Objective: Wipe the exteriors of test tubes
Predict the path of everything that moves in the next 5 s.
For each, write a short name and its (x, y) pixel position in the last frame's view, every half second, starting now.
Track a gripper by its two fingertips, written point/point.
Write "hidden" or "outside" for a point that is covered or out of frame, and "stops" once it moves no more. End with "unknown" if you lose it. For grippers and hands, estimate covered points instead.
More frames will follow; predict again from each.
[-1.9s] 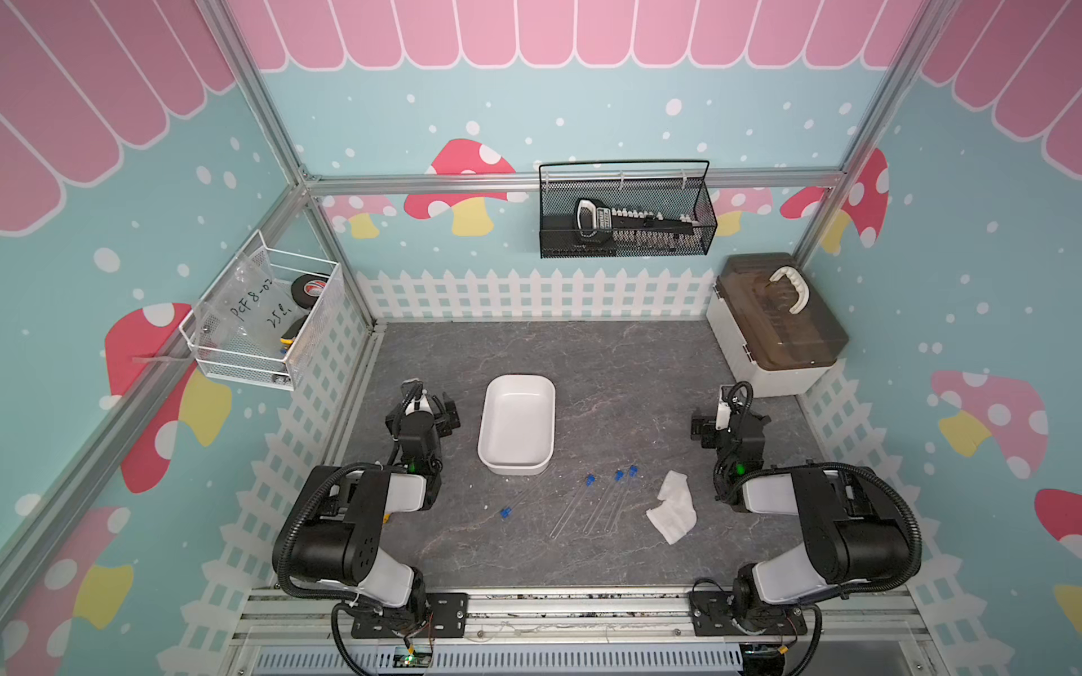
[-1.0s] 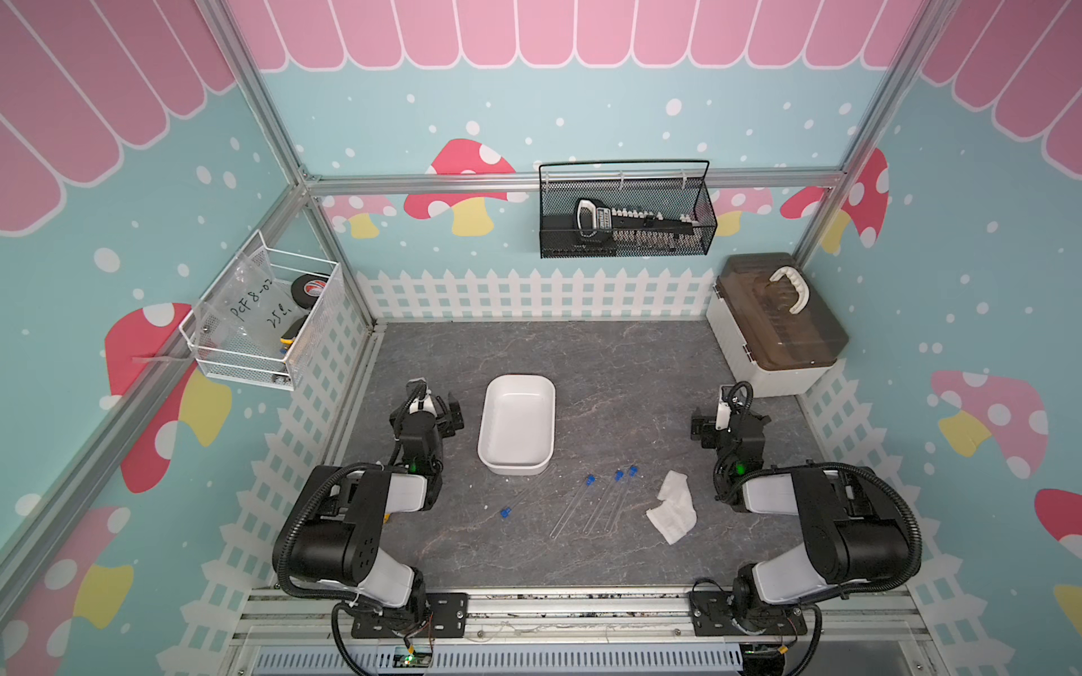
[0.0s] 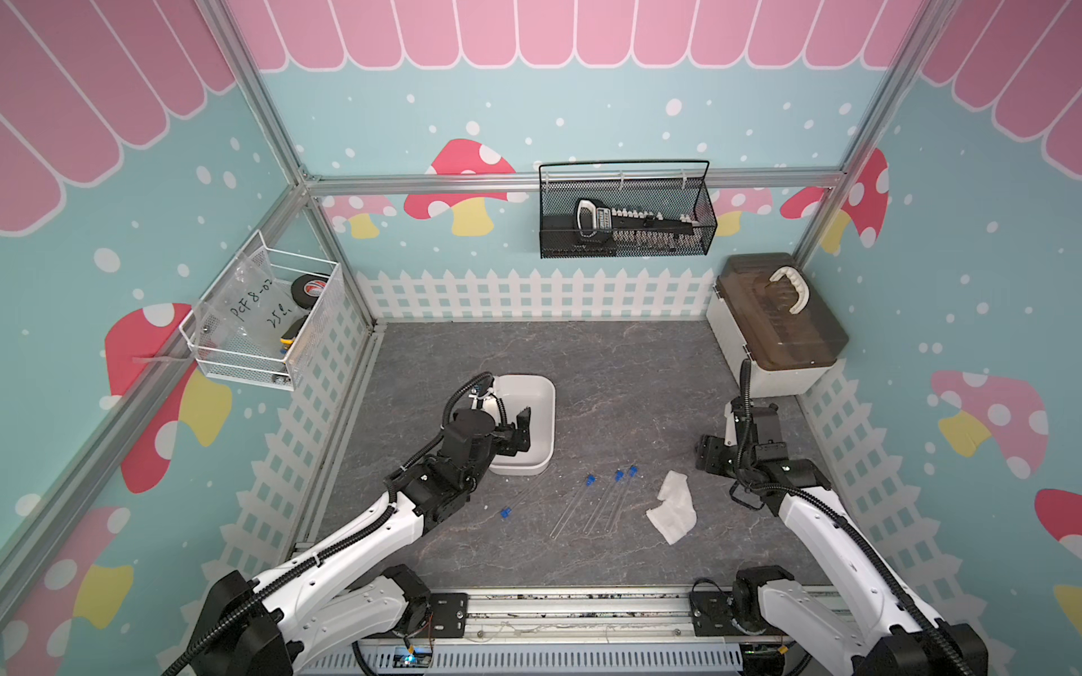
white cloth: (673, 509) (673, 509) (673, 509) (673, 509) (673, 510) (670, 487) stops
robot's left gripper: (486, 406)/(528, 410) (512, 427)/(552, 438) (514, 431)/(554, 442) (512, 439)/(552, 449) (517, 446)/(556, 457) (535, 471)/(573, 489) (540, 506)/(573, 531) (547, 509)/(573, 530) (550, 514)/(569, 529) (555, 517)/(569, 529) (559, 520)/(567, 526)
robot's right gripper: (695, 448)/(727, 455) (676, 473)/(701, 476) (663, 475)/(680, 476) (666, 479)/(673, 479) (669, 476)/(671, 477) (674, 450)/(675, 451) (674, 461)/(675, 461) stops

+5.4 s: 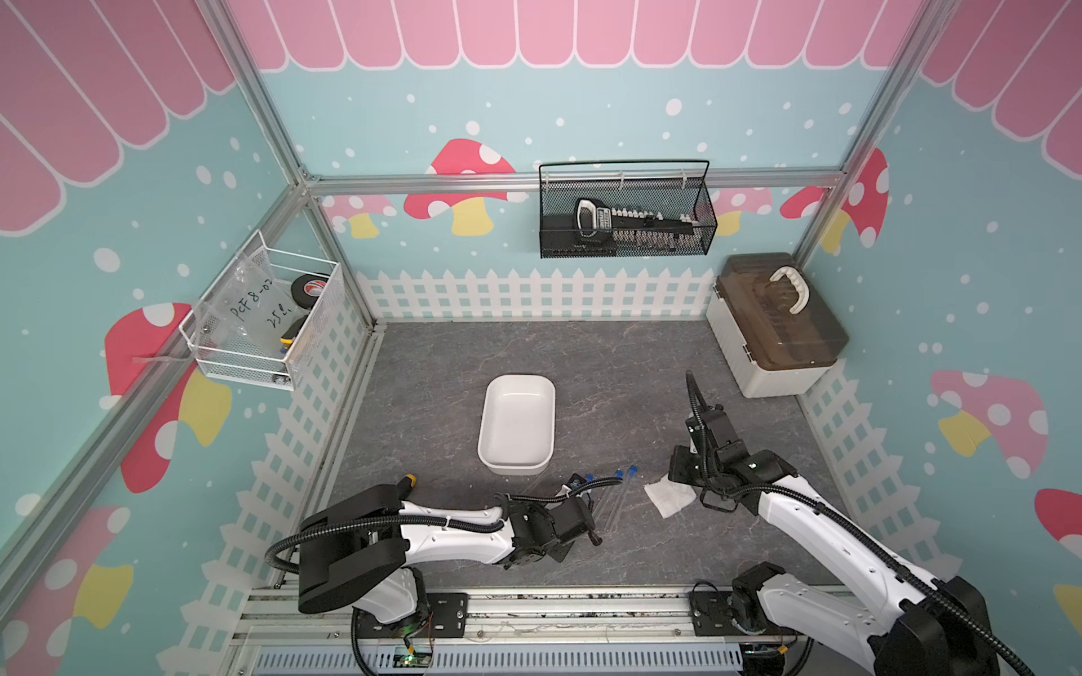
white cloth: (671, 493) (671, 493) (666, 479) (651, 448) (642, 448) (662, 480) stops
clear test tube with blue cap: (571, 509) hidden hidden (575, 493) (581, 479) (580, 480) (580, 469) (581, 457) (581, 445) (580, 451) (572, 477)
robot's left gripper: (556, 521)/(563, 526) (558, 521)/(562, 524) (564, 503)/(570, 506) (573, 469)/(580, 471) (575, 465)/(580, 467) (575, 463)/(580, 464) (571, 449)/(576, 450) (573, 425)/(579, 426) (573, 420)/(578, 421) stops
robot's right gripper: (677, 464)/(678, 464) (677, 464)/(679, 465) (675, 460)/(676, 460) (656, 423)/(657, 423) (650, 418)/(652, 419) (667, 467)/(676, 468) (634, 433)/(670, 420) (600, 459)/(616, 438) (582, 468)/(592, 448) (581, 455)/(587, 445) (579, 453)/(581, 450)

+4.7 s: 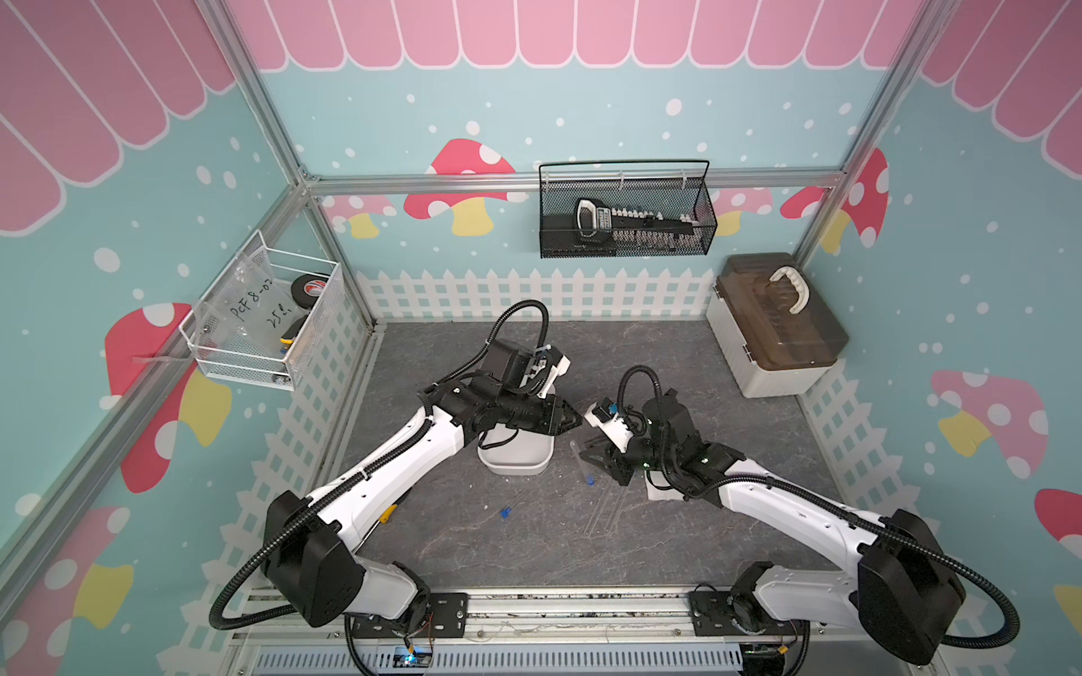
clear test tube with blue cap: (578, 456) (569, 491) (563, 512) (563, 512) (561, 515) (564, 514) (573, 503) (581, 481) (586, 460) (584, 443) (583, 427)
robot's left gripper: (573, 420)/(581, 421) (562, 418)/(573, 418) (545, 474)/(560, 474) (513, 489)/(531, 486) (503, 496)/(521, 492) (501, 499)/(519, 495) (501, 499)/(519, 496) (508, 497)/(528, 495) (543, 486)/(560, 490) (582, 463)/(589, 471) (588, 454)/(590, 459)
robot's right gripper: (580, 455)/(584, 448) (580, 451)/(582, 448) (588, 453)/(593, 451) (570, 483)/(582, 479) (552, 489)/(566, 486) (560, 495)/(570, 493) (568, 496)/(574, 495) (567, 491)/(571, 490) (583, 431)/(586, 432) (574, 397)/(575, 398) (574, 402)/(574, 402)

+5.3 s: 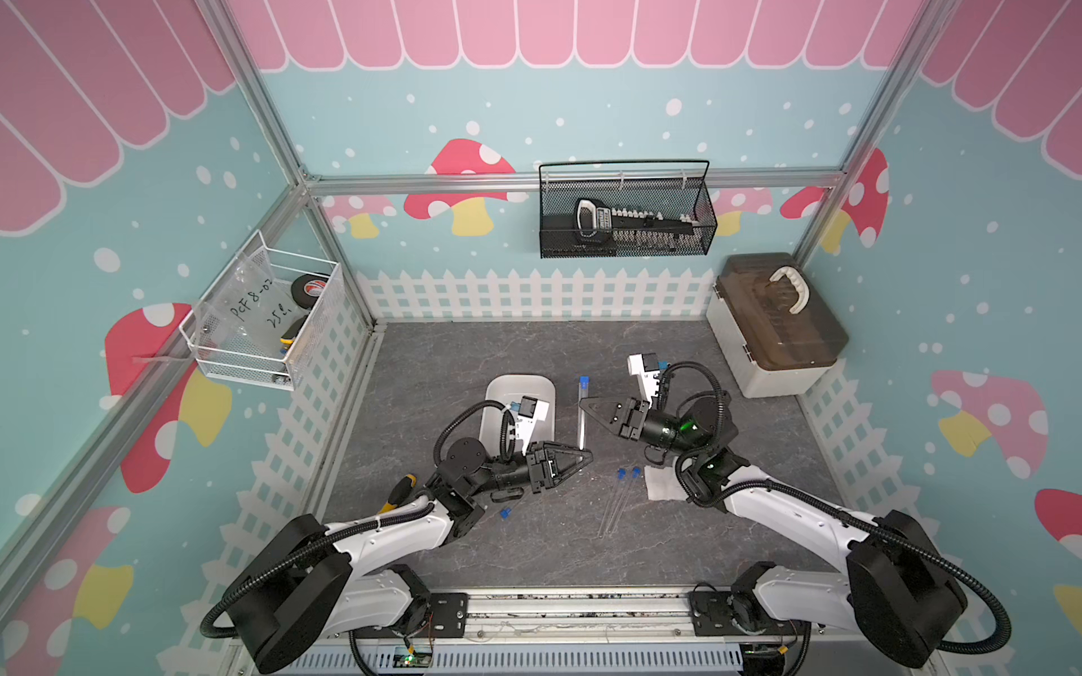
clear test tube with blue cap: (582, 417) (576, 418) (567, 419) (565, 424) (566, 430) (569, 433) (573, 429) (576, 432) (570, 429) (562, 427) (560, 428)
robot's left gripper: (591, 455)/(592, 457) (588, 452)/(589, 453) (570, 451)/(574, 452) (571, 455)/(576, 457) (568, 455)/(578, 459) (572, 469)/(580, 473) (581, 465)/(585, 467) (582, 466)/(586, 468) (581, 466)/(584, 467) (563, 459)/(567, 460) (563, 462)/(567, 463)
robot's right gripper: (581, 402)/(581, 402) (583, 408)/(585, 409) (585, 395)/(601, 396) (556, 407)/(575, 407) (560, 410)/(565, 410) (567, 413)/(569, 413) (566, 411)/(568, 410) (570, 414)/(572, 413) (569, 420)/(580, 415) (630, 439)/(659, 442) (673, 478)/(697, 481)

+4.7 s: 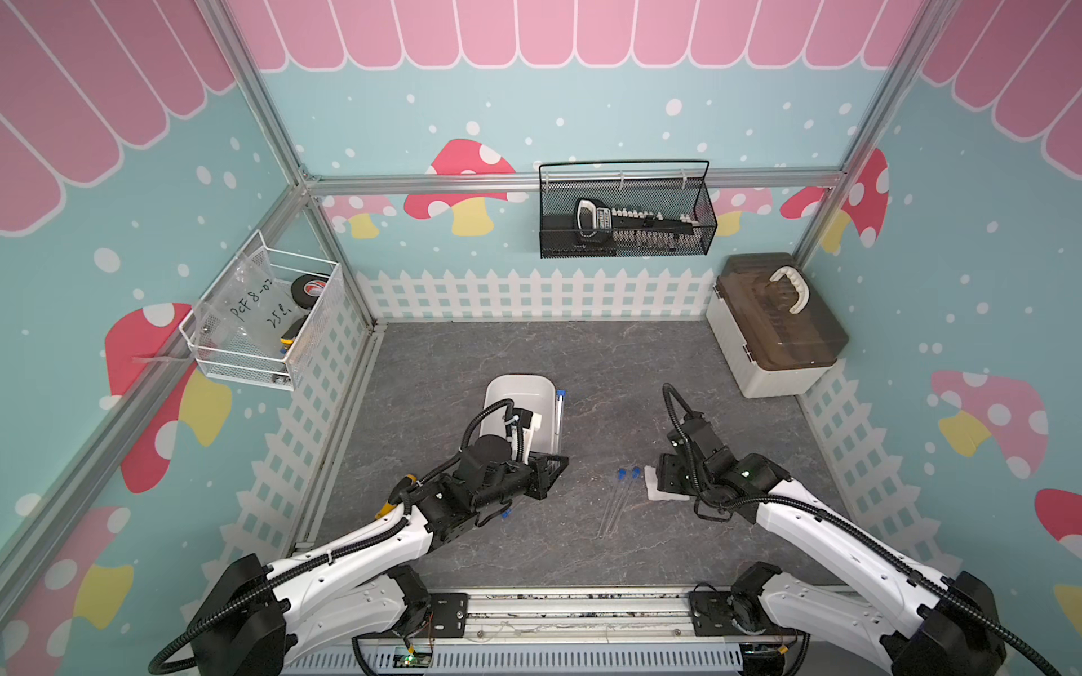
white cloth: (668, 480) (668, 482) (666, 477) (644, 424) (615, 401) (596, 408) (598, 416) (600, 416) (600, 415) (600, 414) (599, 404)
clear test tube with blue cap: (560, 428) (560, 428) (560, 428) (574, 421) (594, 414) (600, 412) (600, 414) (601, 413) (603, 413) (604, 414) (604, 404)
robot's left gripper: (563, 460)/(567, 461) (564, 462)/(567, 463) (563, 461)/(567, 462) (577, 457)/(581, 458) (599, 447)/(603, 448) (605, 445)/(609, 446) (605, 447)/(608, 448) (606, 446)/(609, 447) (607, 445)/(611, 446) (607, 447)/(611, 448) (607, 437)/(611, 438)
robot's right gripper: (658, 470)/(687, 473) (676, 473)/(696, 476) (682, 474)/(683, 474) (657, 410)/(658, 411) (619, 392)/(619, 392) (595, 411)/(596, 411) (589, 416)/(598, 418) (596, 415)/(605, 417) (598, 418)/(611, 422) (592, 414)/(597, 415) (593, 403)/(597, 404)

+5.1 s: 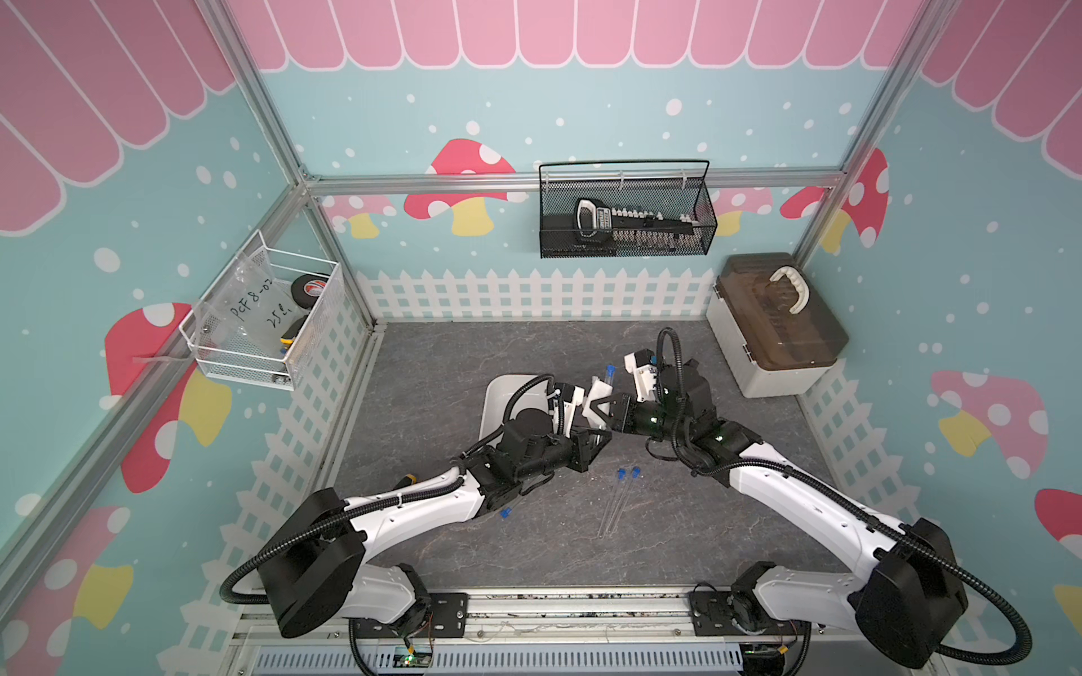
robot's right gripper: (593, 403)/(597, 403) (596, 400)/(602, 401) (591, 420)/(597, 421) (597, 387)/(603, 388) (594, 419)/(599, 419) (597, 407)/(601, 407) (597, 392)/(602, 393) (589, 425)/(594, 425) (597, 383)/(602, 383) (600, 397)/(604, 397) (590, 420)/(595, 420)

